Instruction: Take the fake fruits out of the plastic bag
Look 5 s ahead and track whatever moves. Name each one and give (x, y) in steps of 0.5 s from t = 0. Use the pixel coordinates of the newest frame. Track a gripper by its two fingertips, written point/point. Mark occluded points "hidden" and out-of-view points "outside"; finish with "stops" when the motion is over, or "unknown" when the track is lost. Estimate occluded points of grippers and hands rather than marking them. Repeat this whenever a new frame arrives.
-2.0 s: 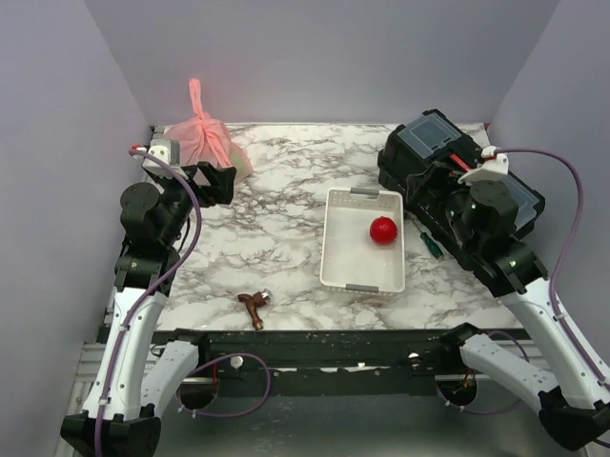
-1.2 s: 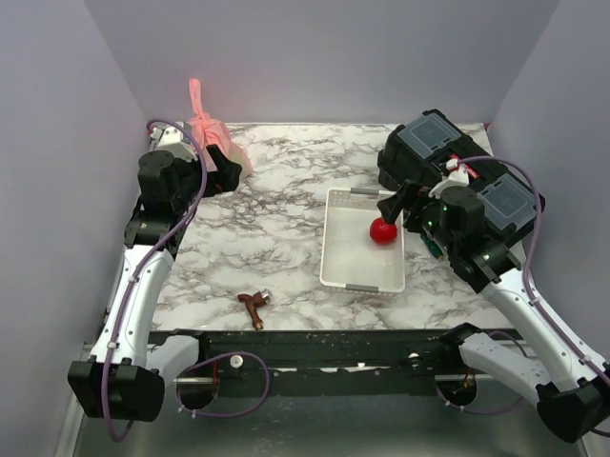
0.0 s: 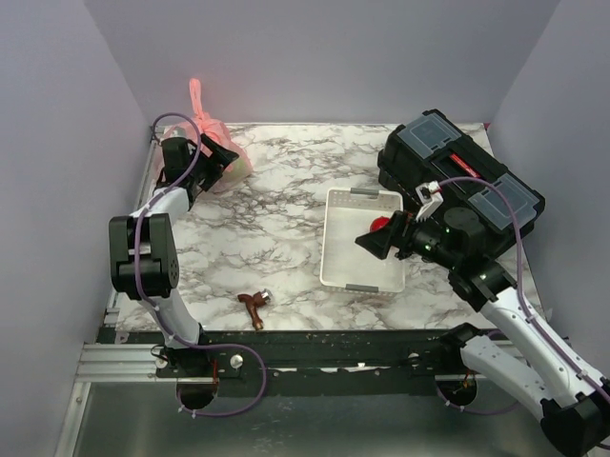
pink plastic bag: (207, 148) (207, 148) (207, 152) (221, 165) (266, 193) (272, 207) (270, 206) (270, 206) (270, 206) (270, 208) (269, 212)
robot's left gripper: (220, 172)/(235, 154) (222, 161)/(232, 149) (228, 160)/(228, 160) (243, 175)/(244, 175) (284, 224)/(285, 224) (273, 252)/(289, 242) (246, 203)/(273, 197) (242, 196)/(272, 195) (231, 178)/(264, 177) (233, 184)/(263, 182) (246, 192)/(267, 192)
robot's right gripper: (358, 238)/(377, 235) (362, 238)/(382, 235) (368, 236)/(388, 233) (360, 233)/(381, 232) (343, 236)/(361, 234) (312, 236)/(331, 232) (304, 223)/(326, 229) (289, 210)/(311, 220) (278, 192)/(297, 200) (283, 205)/(284, 205) (279, 219)/(279, 219)

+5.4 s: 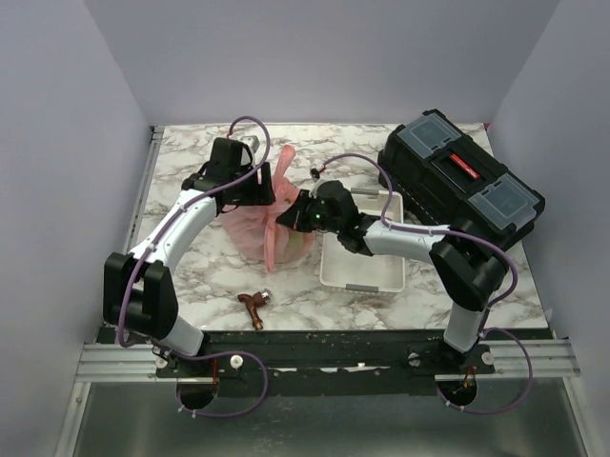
robot's left gripper: (252, 198)/(274, 198) (264, 202)/(272, 202) (258, 199)/(259, 199) (249, 194)/(249, 194) (244, 194)/(245, 194) (242, 193)/(243, 193) (239, 195)/(256, 195) (233, 204)/(258, 205) (247, 202)/(255, 203) (253, 209)/(253, 209) (257, 209)/(257, 209)
robot's right gripper: (277, 221)/(277, 221) (278, 225)/(278, 225) (277, 224)/(277, 224) (288, 225)/(288, 225) (304, 225)/(304, 225) (294, 221)/(304, 219) (271, 220)/(294, 213) (275, 218)/(298, 212) (273, 217)/(295, 212) (265, 208)/(287, 204) (258, 209)/(278, 205)

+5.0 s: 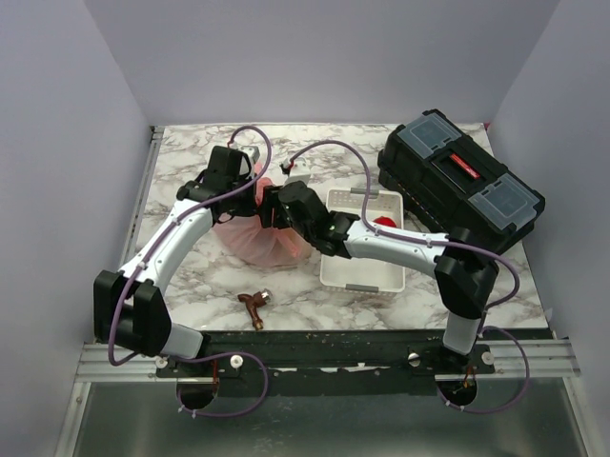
robot's left gripper: (257, 209)/(257, 209) (258, 207)/(258, 207) (257, 207)/(257, 207) (239, 201)/(240, 201) (224, 200)/(224, 200) (224, 200)/(224, 200) (227, 198)/(228, 198) (229, 199)/(229, 199) (230, 198)/(230, 198) (220, 198)/(220, 198) (214, 204)/(219, 203)
robot's right gripper: (259, 210)/(279, 206) (264, 202)/(277, 201) (278, 204)/(278, 204) (290, 210)/(290, 210) (302, 210)/(302, 210) (294, 211)/(308, 210) (289, 210)/(315, 219) (291, 206)/(310, 222) (290, 217)/(294, 221) (300, 227)/(301, 227) (300, 228)/(301, 228)

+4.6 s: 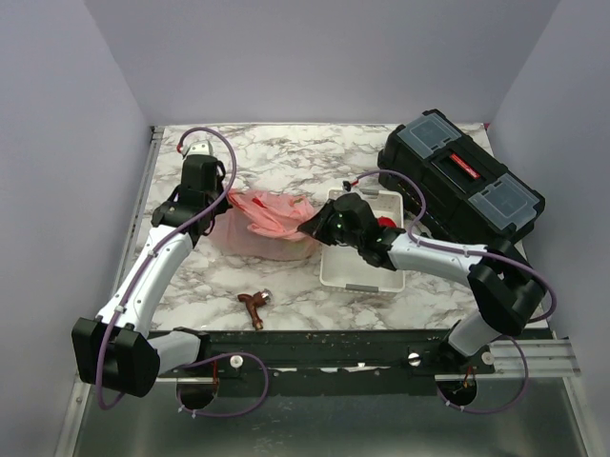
pink plastic bag: (266, 226) (265, 226) (263, 226) (264, 226) (266, 227) (267, 227) (255, 230) (250, 224) (245, 218) (249, 213) (249, 213)
robot's left gripper: (218, 198)/(219, 198) (212, 209)/(222, 206) (235, 236)/(258, 224) (254, 232)/(263, 221) (258, 211)/(258, 210) (236, 208)/(236, 207) (196, 207)/(196, 207) (183, 224)/(183, 224) (179, 203)/(180, 203) (218, 236)/(219, 236) (223, 242)/(223, 242)
robot's right gripper: (302, 227)/(303, 227) (300, 228)/(301, 228) (298, 230)/(299, 231) (295, 229)/(296, 229) (296, 231)/(297, 231) (306, 229)/(307, 229) (302, 219)/(302, 219) (279, 172)/(280, 172) (261, 145)/(263, 145) (297, 180)/(311, 178) (303, 206)/(327, 194)

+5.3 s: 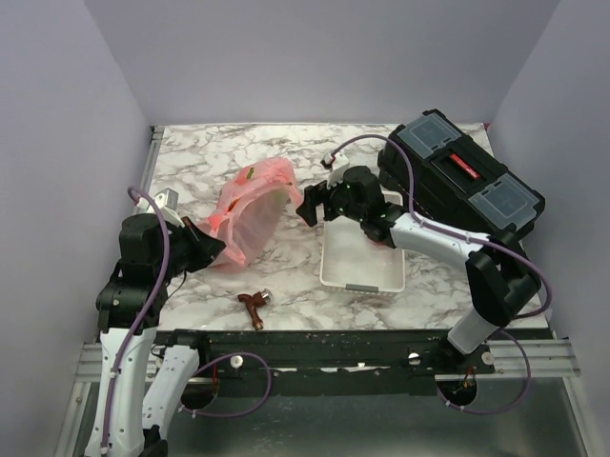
pink plastic bag: (250, 212) (251, 211) (250, 211) (250, 211) (259, 208) (247, 213) (226, 232) (224, 234) (224, 234) (228, 209) (249, 166)
orange fake fruit: hidden (235, 199) hidden hidden (258, 197) hidden hidden hidden hidden hidden (239, 162)
robot's left gripper: (223, 242)/(224, 242) (226, 244)/(226, 244) (221, 254)/(237, 247) (233, 243)/(237, 242) (222, 241)/(222, 241) (191, 219)/(191, 218) (202, 208)/(203, 208) (207, 220)/(207, 219) (213, 229)/(213, 229) (218, 214)/(218, 214) (219, 183)/(219, 183)
robot's right gripper: (298, 210)/(321, 197) (304, 204)/(304, 204) (302, 183)/(302, 183) (298, 181)/(298, 181) (312, 125)/(312, 125) (306, 75)/(306, 75) (301, 62)/(301, 62) (277, 154)/(303, 144) (227, 178)/(255, 164) (227, 129)/(227, 129) (263, 69)/(263, 69)

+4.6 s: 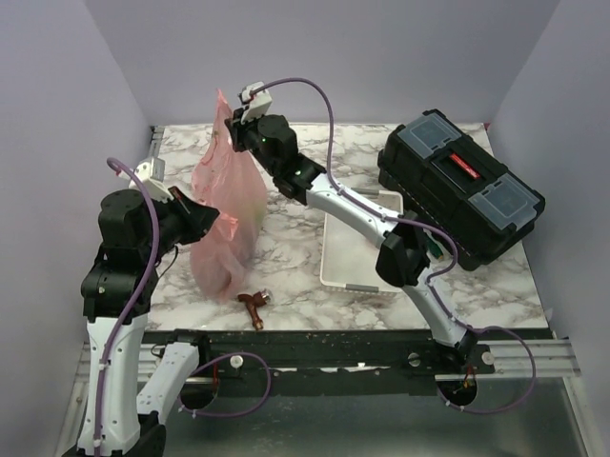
pink plastic bag: (229, 205) (253, 160) (266, 187) (267, 186) (269, 185) (270, 185) (271, 183) (269, 177) (250, 181) (254, 194) (259, 207)
orange fake fruit: hidden (239, 162) (253, 182) (254, 183) (254, 183) (254, 184) (255, 185) (253, 183) hidden hidden (236, 194)
green fake fruit: hidden hidden hidden hidden hidden (267, 167) (266, 168) (268, 167) hidden hidden (260, 189)
red fake fruit: hidden hidden (258, 197) (260, 198) (262, 198) (264, 199) (262, 199) hidden hidden hidden (250, 221)
dark fake grapes: hidden hidden hidden hidden hidden hidden (272, 193) hidden hidden hidden (250, 209)
robot's left gripper: (216, 209)/(217, 209) (227, 189)/(227, 189) (269, 237)/(270, 237) (275, 238)/(275, 238) (275, 244)/(278, 243) (225, 213)/(257, 212) (220, 190)/(253, 180) (228, 168)/(228, 168) (209, 123)/(210, 123) (238, 184)/(239, 184) (239, 179)/(239, 179)
robot's right gripper: (227, 120)/(227, 120) (269, 67)/(269, 67) (269, 123)/(287, 121) (269, 143)/(299, 146) (269, 185)/(283, 185) (280, 197)/(280, 197) (278, 190)/(278, 190) (286, 178)/(286, 178) (284, 173)/(284, 173) (314, 230)/(314, 230) (306, 212)/(332, 207)

